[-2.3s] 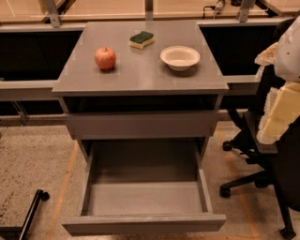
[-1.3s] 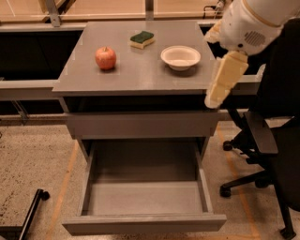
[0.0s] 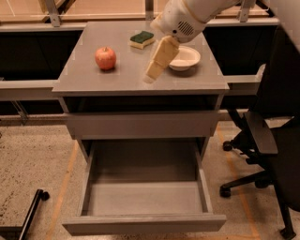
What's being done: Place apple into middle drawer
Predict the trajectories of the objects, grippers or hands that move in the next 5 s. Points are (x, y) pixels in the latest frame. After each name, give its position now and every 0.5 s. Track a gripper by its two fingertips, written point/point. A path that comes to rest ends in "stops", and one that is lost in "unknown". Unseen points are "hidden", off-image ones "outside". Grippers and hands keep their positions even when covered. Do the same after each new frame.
red apple: (105, 59) (105, 59) (105, 59) (105, 59) (105, 59) (105, 59) (105, 59) (102, 59) (99, 58) (102, 56) (112, 57)
yellow-fingered robot gripper: (148, 80)/(153, 31) (136, 77)/(142, 34) (125, 73)/(130, 37) (114, 71)/(120, 41) (106, 73)/(110, 45) (99, 76)/(102, 49) (96, 78)/(98, 53) (94, 72)/(96, 54) (92, 67)/(95, 53) (96, 65)/(98, 50) (105, 67)/(107, 51)

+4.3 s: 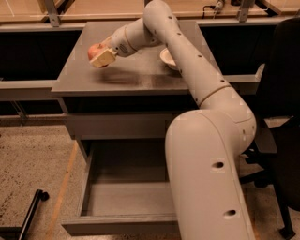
red apple: (99, 55) (109, 57) (121, 67) (132, 81) (137, 96) (136, 102) (139, 118) (145, 136) (150, 147) (152, 153) (148, 157)
yellow-fingered robot gripper: (93, 64)/(95, 50) (102, 66)/(104, 51) (113, 76)/(116, 60) (122, 90)/(127, 74) (127, 104)/(132, 88) (127, 111)/(131, 95) (130, 127)/(134, 111) (136, 144)/(140, 129) (142, 154)/(145, 140) (143, 161)/(147, 147) (140, 165)/(143, 151)

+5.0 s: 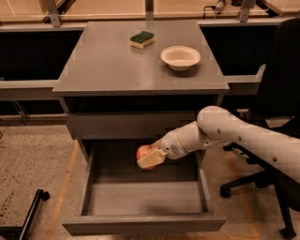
red apple: (148, 157) (145, 164) (142, 171) (140, 176) (140, 181) (142, 186) (141, 187) (141, 189) (143, 189) stops
yellow-fingered robot gripper: (140, 165)/(143, 151) (137, 171)/(140, 158) (134, 178)/(137, 165) (133, 183)/(135, 171) (134, 188)/(135, 176) (136, 193)/(138, 180) (135, 195)/(137, 182) (135, 197)/(137, 184) (137, 197)/(139, 184) stops

